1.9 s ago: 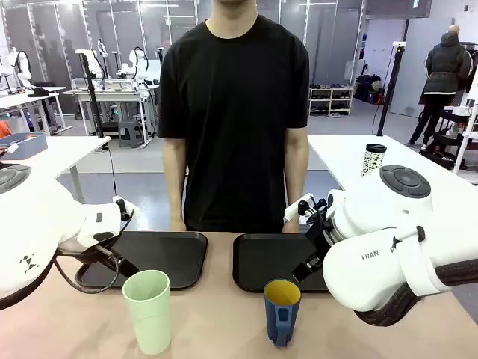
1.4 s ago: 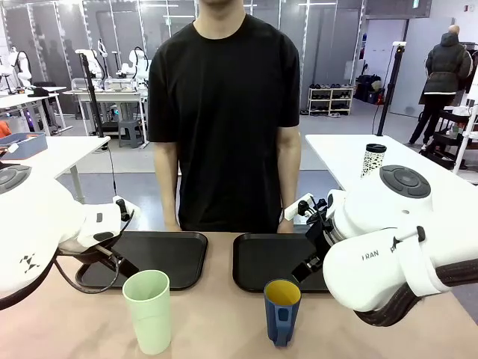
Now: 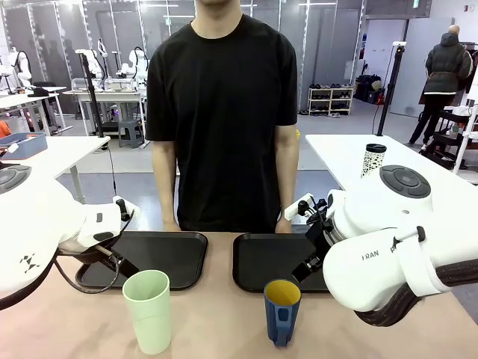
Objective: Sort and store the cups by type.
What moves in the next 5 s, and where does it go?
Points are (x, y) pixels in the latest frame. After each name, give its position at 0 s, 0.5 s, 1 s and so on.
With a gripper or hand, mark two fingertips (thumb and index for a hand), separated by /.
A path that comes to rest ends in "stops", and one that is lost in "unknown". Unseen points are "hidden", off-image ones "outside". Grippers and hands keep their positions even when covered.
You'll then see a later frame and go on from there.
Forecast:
hand on the left: (178, 240)/(173, 251) (179, 240)/(174, 251) (179, 240)/(173, 251) (179, 240)/(173, 251) (179, 240)/(174, 251) (179, 240)/(174, 251) (170, 193)/(163, 196) (154, 116)/(146, 104) (182, 206)/(158, 236) (183, 207)/(163, 235) (185, 207)/(165, 234)
hand on the right: (275, 240)/(279, 251) (276, 240)/(280, 251) (275, 240)/(279, 251) (274, 240)/(278, 251) (274, 240)/(278, 251) (273, 240)/(278, 251) (273, 240)/(277, 251) (273, 239)/(277, 251) (270, 233)/(275, 242) (266, 230)/(271, 238) (264, 233)/(270, 240)
robot's left gripper: (135, 277)/(112, 261) (143, 244)/(117, 229) (155, 217)/(126, 199) (155, 220)/(127, 201) (104, 220)/(75, 207) (89, 235)/(60, 229) (91, 229)/(62, 223) stops
robot's right gripper: (322, 258)/(297, 277) (325, 227)/(299, 246) (315, 194)/(282, 214) (318, 193)/(285, 214) (366, 207)/(334, 220) (374, 213)/(343, 222) stops

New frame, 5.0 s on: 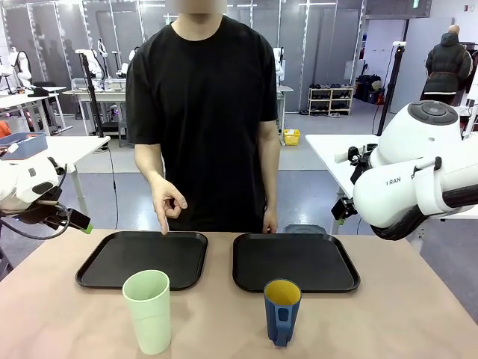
hand on the right: (264, 233)/(270, 240) (273, 237)/(278, 246) (276, 239)/(281, 248) stops
robot's left gripper: (89, 231)/(60, 225) (52, 251)/(35, 231) (30, 276)/(38, 245) (23, 286)/(42, 254) (24, 285)/(44, 252) (30, 286)/(49, 254) (65, 296)/(82, 265) (96, 310)/(115, 278) (81, 333)/(108, 296) (85, 324)/(108, 289) (87, 324)/(110, 290)

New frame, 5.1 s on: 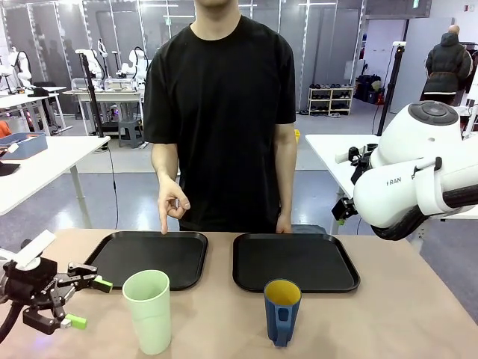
robot's left gripper: (87, 325)/(111, 290) (96, 330)/(120, 297) (111, 320)/(134, 289) (118, 320)/(139, 290) (122, 323)/(142, 293) (127, 328)/(148, 297) (136, 332)/(158, 301) (144, 327)/(167, 297) (149, 332)/(174, 303) (148, 333)/(175, 303) (158, 330)/(175, 312)

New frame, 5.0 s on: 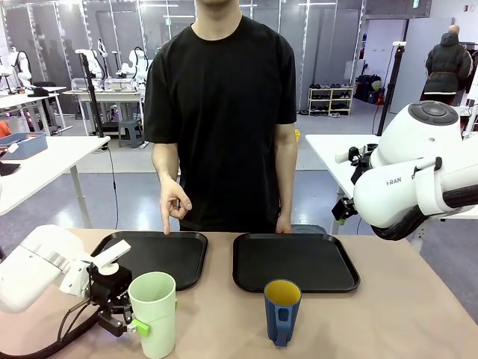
light green plastic cup: (154, 314) (152, 308) (118, 278) (115, 280) (114, 280) (114, 280) (114, 280) (114, 280) (114, 280) (113, 276) (110, 264)
hand on the left: (190, 208)/(167, 234) (184, 212)/(180, 205) (178, 240)/(174, 251) (178, 241)/(173, 251) (179, 241)/(174, 251) (170, 200)/(165, 202) (155, 132)/(149, 121) (161, 156)/(145, 166) (170, 196)/(152, 222) (174, 199)/(156, 226) (181, 201)/(162, 227)
hand on the right: (276, 238)/(281, 248) (276, 239)/(281, 249) (273, 239)/(278, 250) (274, 239)/(278, 249) (275, 239)/(279, 249) (274, 238)/(278, 248) (272, 237)/(277, 247) (268, 234)/(273, 243) (265, 229)/(270, 236) (266, 230)/(271, 237) (269, 235)/(274, 244)
robot's left gripper: (158, 330)/(175, 312) (148, 324)/(172, 299) (116, 296)/(140, 269) (113, 298)/(136, 270) (113, 298)/(136, 270) (113, 298)/(136, 270) (113, 298)/(136, 270) (113, 298)/(136, 270) (113, 298)/(136, 270) (113, 298)/(136, 270) (111, 287)/(132, 261)

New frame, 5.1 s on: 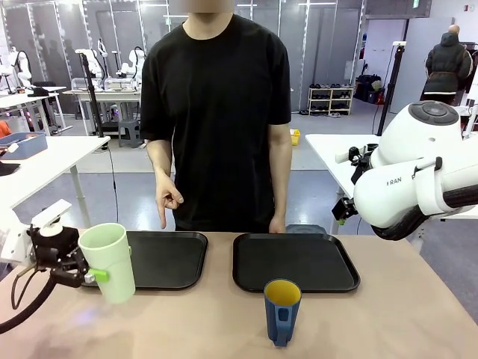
light green plastic cup: (109, 262) (104, 227) (111, 221) (115, 220) (122, 224) (131, 227) (136, 228) stops
hand on the left: (182, 202)/(164, 227) (184, 202)/(165, 229) (185, 202)/(166, 229) (185, 203)/(166, 228) (186, 203)/(167, 229) (186, 203)/(168, 229) (187, 203)/(168, 229) (187, 203)/(169, 229) (186, 206)/(170, 229) (181, 225)/(175, 234) (178, 240)/(173, 251)
robot's left gripper: (110, 280)/(131, 255) (105, 240)/(122, 221) (116, 229)/(131, 212) (116, 229)/(131, 212) (125, 235)/(139, 218) (136, 236)/(148, 220) (140, 239)/(150, 223) (142, 239)/(151, 224) (140, 240)/(150, 224) (136, 241)/(147, 225) (124, 242)/(134, 226)

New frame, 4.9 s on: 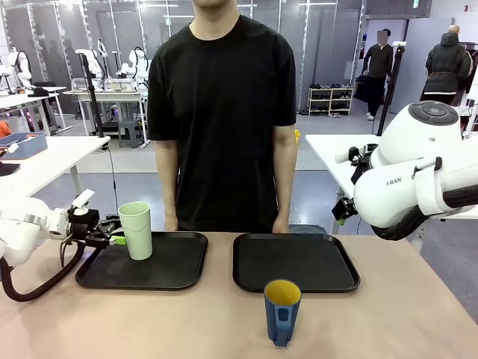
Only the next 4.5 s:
hand on the right: (273, 238)/(277, 248) (273, 238)/(277, 248) (273, 237)/(277, 247) (271, 235)/(276, 245) (258, 215)/(271, 235) (248, 200)/(266, 227) (245, 199)/(264, 227) (243, 199)/(261, 228) (242, 200)/(260, 230) (243, 204)/(261, 234)
robot's left gripper: (127, 242)/(137, 226) (106, 243)/(116, 225) (97, 240)/(108, 222) (98, 242)/(108, 224) (97, 243)/(108, 225) (47, 262)/(61, 239) (21, 293)/(35, 271) stops
robot's right gripper: (372, 213)/(340, 222) (372, 214)/(340, 222) (372, 214)/(340, 222) (372, 214)/(340, 222) (372, 214)/(340, 222) (372, 214)/(340, 222) (372, 214)/(340, 222) (372, 214)/(340, 222) (362, 217)/(337, 232) (390, 223)/(384, 251)

